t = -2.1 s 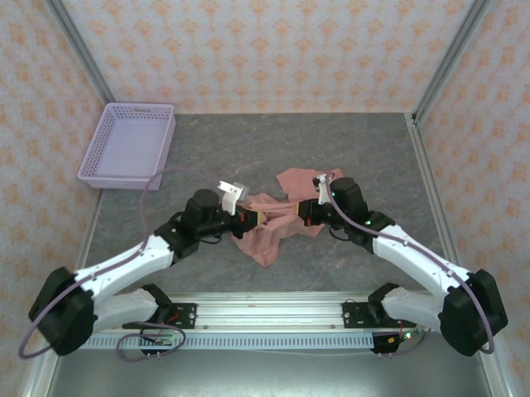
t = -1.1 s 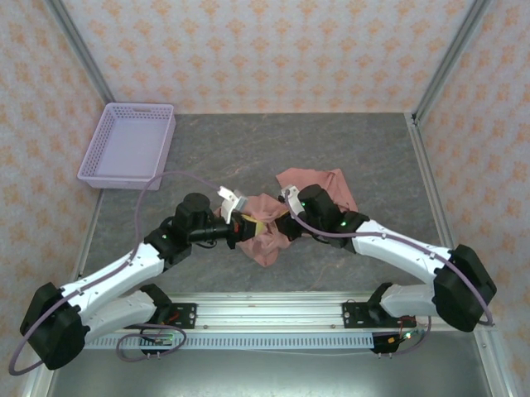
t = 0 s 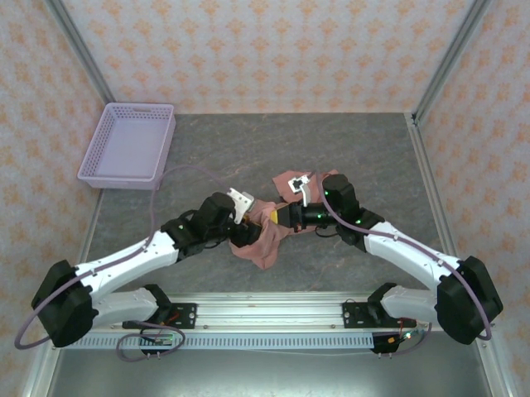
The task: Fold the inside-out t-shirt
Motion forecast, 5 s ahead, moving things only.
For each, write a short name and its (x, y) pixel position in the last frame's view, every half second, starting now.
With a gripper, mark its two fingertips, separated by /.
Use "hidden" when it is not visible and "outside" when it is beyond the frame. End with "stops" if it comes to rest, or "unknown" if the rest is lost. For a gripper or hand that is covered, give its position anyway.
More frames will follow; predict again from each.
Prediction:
robot's left gripper: (247, 219)/(260, 228) (272, 221)/(272, 221) (265, 215)/(265, 215) (263, 216)/(263, 216) (256, 216)/(257, 216) (258, 215)/(258, 215) (258, 214)/(258, 214) (258, 215)/(258, 215) (255, 213)/(255, 213) (245, 211)/(256, 217) (261, 213)/(264, 215)
robot's right gripper: (271, 215)/(271, 215) (292, 207)/(293, 207) (285, 219)/(299, 213) (276, 219)/(276, 219) (278, 214)/(278, 214) (279, 214)/(285, 211) (277, 223)/(282, 218) (264, 219)/(271, 212) (270, 210)/(270, 210) (269, 198)/(269, 198) (268, 198)/(268, 198)

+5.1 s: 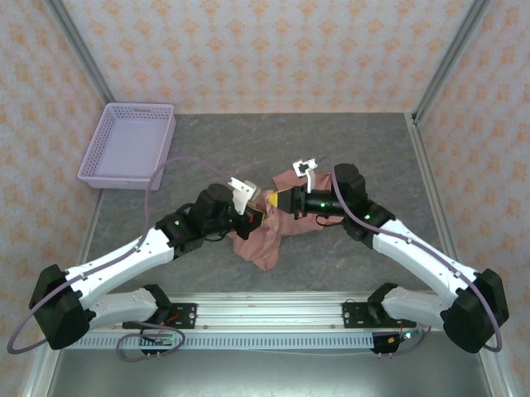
robot's left gripper: (263, 214)/(264, 214) (251, 214)/(251, 214) (248, 217)/(256, 224) (263, 210)/(271, 217) (269, 208)/(269, 208) (258, 207)/(258, 207) (263, 206)/(263, 206) (265, 207)/(265, 207) (260, 206)/(260, 206) (232, 205)/(246, 209) (241, 206)/(255, 210)
robot's right gripper: (270, 197)/(270, 197) (283, 193)/(283, 193) (279, 197)/(279, 197) (278, 199)/(278, 199) (285, 199)/(285, 199) (290, 195)/(290, 195) (293, 197)/(300, 194) (284, 217)/(297, 206) (279, 200)/(279, 200) (268, 178)/(268, 178) (266, 176)/(266, 176)

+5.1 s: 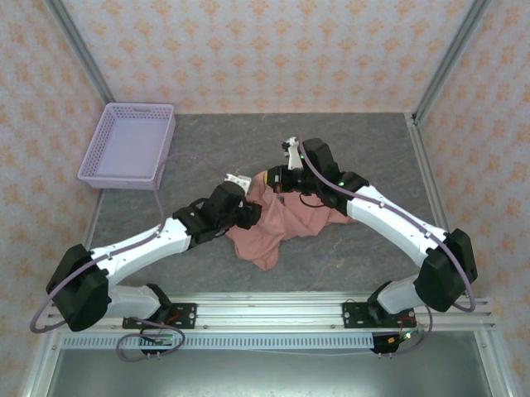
pink t-shirt: (286, 211) (284, 210) (283, 208) (281, 209) (278, 212) (277, 213) (278, 213) (274, 211) (258, 179) (260, 180) (270, 201)
robot's left gripper: (244, 204)/(257, 207) (251, 201)/(251, 201) (255, 209)/(255, 209) (221, 175)/(221, 175) (205, 178)/(205, 178) (204, 179)/(204, 179) (204, 178)/(204, 178) (198, 176)/(198, 176) (159, 127)/(159, 127) (152, 115)/(152, 115) (186, 194)/(186, 194)
robot's right gripper: (266, 176)/(266, 176) (276, 172)/(276, 172) (283, 165)/(284, 164) (294, 168)/(308, 167) (319, 169)/(336, 168) (324, 172)/(337, 167) (325, 176)/(340, 172) (336, 172)/(336, 172) (386, 118)/(387, 118) (367, 170)/(368, 171) (330, 195)/(342, 199)

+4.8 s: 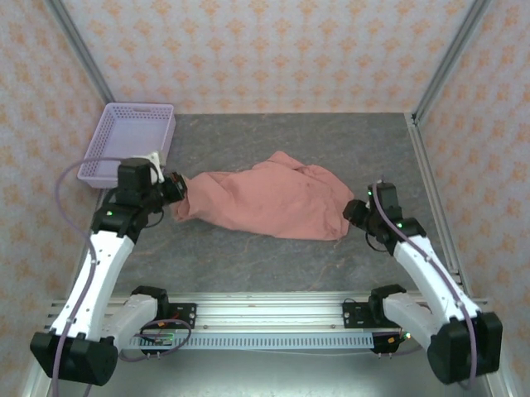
robot's left gripper: (182, 180)/(182, 180) (186, 193)/(186, 193) (187, 193)/(187, 193) (188, 192)/(188, 192) (188, 192)/(188, 192) (187, 192)/(187, 192) (187, 192)/(187, 192) (187, 192)/(187, 192) (186, 191)/(186, 191) (164, 180)/(164, 180) (165, 181)/(165, 181)
robot's right gripper: (350, 209)/(361, 215) (320, 194)/(333, 197) (321, 195)/(332, 198) (322, 197)/(326, 198) (325, 192)/(327, 193) (329, 189)/(330, 189) (324, 196)/(328, 197) (321, 200)/(325, 201) (329, 192)/(330, 193) (322, 195)/(327, 196) (329, 193)/(342, 196)

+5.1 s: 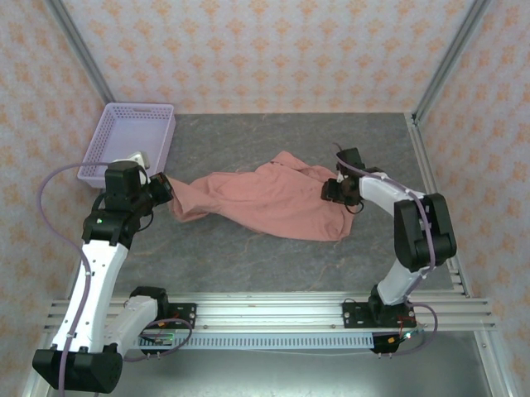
pink t-shirt: (271, 198) (271, 198) (271, 198) (269, 194) (260, 175) (251, 156) (253, 187) (255, 195) (255, 196) (255, 199) (257, 194)
robot's left gripper: (165, 181)/(165, 181) (167, 181)/(167, 181) (167, 181)/(167, 181) (167, 181)/(167, 181) (162, 172)/(162, 172) (104, 112)/(105, 112) (18, 65)/(18, 65) (159, 53)/(163, 51) (165, 97)/(187, 88) (204, 198)/(225, 191) (217, 193)/(236, 186)
robot's right gripper: (327, 195)/(340, 198) (323, 193)/(332, 196) (326, 189)/(332, 191) (330, 193)/(330, 193) (344, 165)/(344, 165) (409, 118)/(409, 118) (482, 123)/(483, 123) (379, 87)/(380, 87) (347, 111)/(362, 113) (332, 225)/(347, 228) (336, 210)/(345, 213)

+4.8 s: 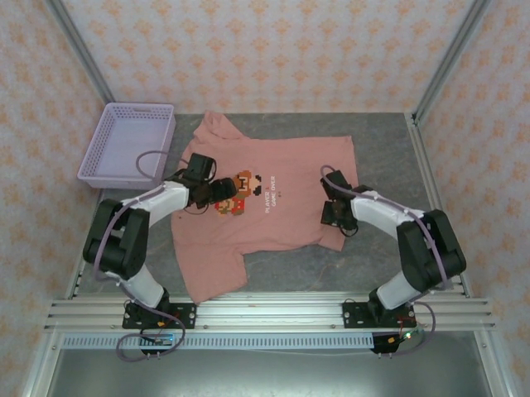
pink t-shirt: (256, 199) (258, 185) (259, 182) (260, 182) (260, 181) (261, 181) stops
robot's left gripper: (211, 198)/(231, 191) (224, 175)/(243, 168) (223, 174)/(244, 168) (241, 201)/(262, 198) (282, 203)/(296, 206) (289, 213)/(289, 213) (288, 215)/(288, 215) stops
robot's right gripper: (329, 219)/(342, 222) (338, 187)/(344, 189) (331, 208)/(343, 210) (325, 211)/(335, 213) (332, 210)/(332, 210) (341, 209)/(341, 209) (348, 210)/(349, 210) (371, 210)/(372, 210) (387, 196)/(388, 197) (373, 197)/(384, 201) (354, 221)/(366, 227)

